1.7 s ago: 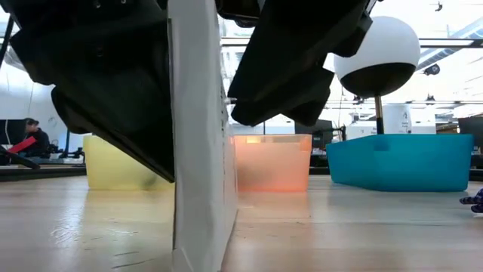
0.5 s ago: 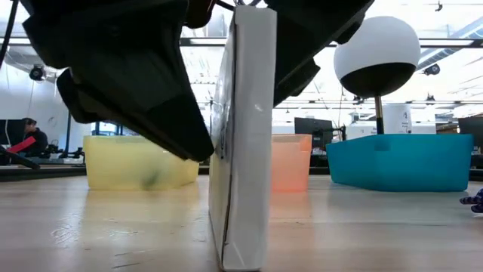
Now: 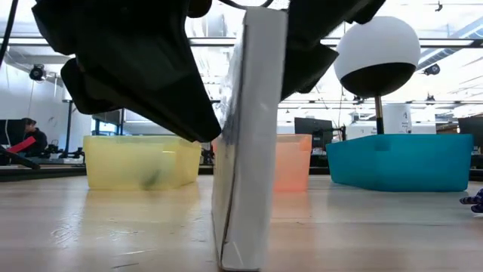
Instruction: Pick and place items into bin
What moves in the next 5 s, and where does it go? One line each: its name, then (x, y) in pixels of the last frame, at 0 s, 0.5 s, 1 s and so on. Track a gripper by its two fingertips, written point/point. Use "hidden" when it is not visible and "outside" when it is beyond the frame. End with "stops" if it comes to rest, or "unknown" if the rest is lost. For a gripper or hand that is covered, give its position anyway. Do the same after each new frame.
white cardboard box: (247, 144) (287, 143) (327, 142) (366, 142) (412, 139) (448, 137) (436, 132) (385, 174) (358, 204) stops
robot's left gripper: (216, 124)/(217, 123) (234, 99)/(236, 97) (246, 95)/(247, 93) (268, 89)/(269, 88) (319, 90)/(321, 89) (380, 79)/(382, 77) (391, 62)/(392, 60) (391, 23)/(392, 21) (326, 67)/(327, 66) (343, 91)/(344, 89) (331, 169)/(332, 168)
robot's right gripper: (285, 50)/(264, 100) (272, 40)/(254, 92) (318, 35)/(306, 103) (326, 33)/(314, 103) (375, 51)/(353, 107) (441, 46)/(401, 103) (425, 33)/(389, 91) outside/(350, 40) (407, 45)/(394, 62) (391, 132)/(381, 148) (387, 172)/(376, 183)

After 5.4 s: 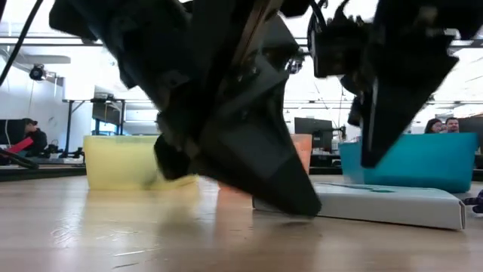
white cardboard box: (358, 204) (359, 204) (359, 204) (359, 203) (360, 203) (366, 203) (369, 195) (367, 205) (364, 205) (360, 205) (355, 205)
teal plastic bin: (408, 162) (409, 162) (409, 162) (408, 162) (408, 162) (408, 162) (408, 162) (408, 162) (406, 162) (402, 162) (398, 162)
robot's left gripper: (317, 196)/(318, 195) (322, 161)/(323, 160) (313, 174)/(314, 174) (315, 171)/(317, 170) (318, 171)/(320, 171) (312, 195)/(313, 195) (296, 223)/(297, 223) (328, 145)/(330, 144) (311, 165)/(325, 164) (308, 183)/(318, 183) (293, 202)/(302, 203)
robot's right gripper: (375, 156)/(367, 170) (369, 130)/(369, 140) (394, 190)/(400, 192) (406, 169)/(407, 176) (424, 194)/(426, 196) (398, 150)/(400, 163) (428, 122)/(419, 131) outside (455, 145)/(464, 166) (422, 139)/(441, 167) (451, 98)/(465, 120)

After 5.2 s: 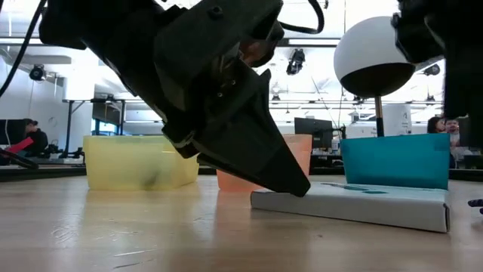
white cardboard box: (353, 205) (354, 209) (360, 212) (373, 215) (382, 215) (389, 215) (348, 173) (324, 147) (327, 148) (347, 168) (389, 202)
teal plastic bin: (397, 162) (397, 163) (397, 163) (397, 163) (397, 163) (397, 163) (397, 163) (397, 163) (397, 163) (397, 163) (411, 150)
robot's left gripper: (278, 218)/(286, 220) (262, 244)/(269, 249) (269, 237)/(277, 240) (296, 194)/(305, 194) (288, 171)/(295, 169) (284, 212)/(293, 213) (288, 210)/(297, 210) (295, 205)/(305, 204) (292, 205)/(302, 205) (290, 206)/(300, 206) (301, 191)/(312, 188)
robot's right gripper: (458, 125)/(480, 151) (460, 191)/outside (418, 166)/(442, 201) (389, 132)/(409, 168) (400, 186)/(422, 212) (395, 171)/(414, 205) (291, 19)/(312, 85) (284, 64)/(303, 111) (289, 62)/(304, 108) (333, 80)/(341, 109) (425, 200)/(444, 209)

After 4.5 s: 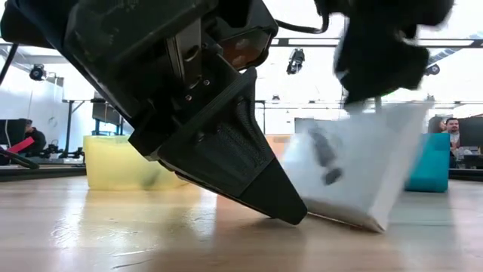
white cardboard box: (347, 168) (389, 202) (375, 202) (372, 202) (380, 201) (383, 201) (383, 201) (382, 202) (382, 204) stops
teal plastic bin: (397, 163) (411, 150) (417, 162) stops
robot's left gripper: (290, 206)/(300, 206) (301, 191)/(312, 188) (305, 198)/(316, 196) (323, 154)/(336, 149) (317, 182)/(329, 181) (292, 215)/(302, 217) (326, 154)/(339, 151) (326, 182)/(337, 181) (319, 181)/(331, 180) (324, 107)/(336, 99) (287, 185)/(298, 183)
robot's right gripper: (333, 80)/(341, 109) (425, 200)/(444, 209) (405, 180)/(421, 193) (423, 170)/(442, 179) (419, 172)/(442, 183) (423, 152)/(444, 174) (434, 189)/(465, 208) (437, 193)/(455, 204) (415, 174)/(438, 193) (414, 176)/(438, 195) (413, 192)/(431, 205)

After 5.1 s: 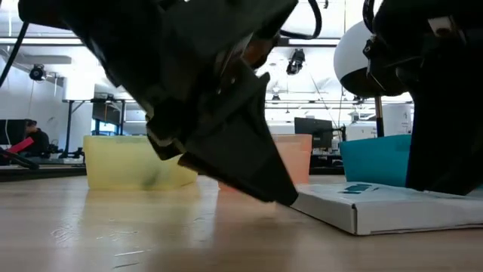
white cardboard box: (385, 206) (386, 207) (386, 207) (357, 170) (339, 147) (336, 147) (332, 147) (331, 147) (332, 147) (334, 147) (317, 147)
robot's left gripper: (281, 190)/(293, 188) (302, 185)/(315, 180) (303, 193)/(316, 188) (302, 198)/(315, 195) (301, 199)/(314, 195) (298, 201)/(311, 197) (294, 204)/(306, 200) (277, 170)/(286, 170) (263, 66)/(257, 68) (271, 86)/(264, 88) (285, 93)/(275, 97)
robot's right gripper: (416, 195)/(433, 208) (404, 197)/(420, 211) (397, 177)/(410, 195) (320, 62)/(336, 95) (312, 60)/(326, 93) (309, 63)/(322, 93) (309, 58)/(321, 90) (310, 58)/(322, 90) (317, 53)/(326, 88) (319, 50)/(327, 86) (299, 52)/(307, 85)

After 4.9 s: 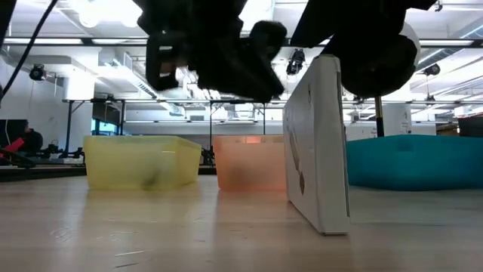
white cardboard box: (317, 147) (319, 146) (320, 146) (320, 146) (320, 145) (323, 145) (264, 175) (185, 216) (185, 216) (185, 216) (154, 180)
robot's left gripper: (282, 85)/(272, 89) (291, 93)/(281, 99) (257, 98)/(248, 102) (276, 83)/(270, 87) (277, 75)/(274, 77) (260, 72)/(255, 70) (264, 40)/(256, 35) (215, 141)/(208, 137) (219, 63)/(218, 61) (176, 116)/(177, 113) (121, 199)/(121, 197)
robot's right gripper: (297, 52)/(306, 85) (307, 49)/(313, 84) (320, 46)/(318, 82) (317, 41)/(314, 77) (321, 38)/(315, 75) (345, 30)/(327, 71) (289, 18)/(285, 59) (312, 65)/(308, 96) (328, 88)/(320, 114) (325, 161)/(321, 185) (329, 206)/(318, 207)

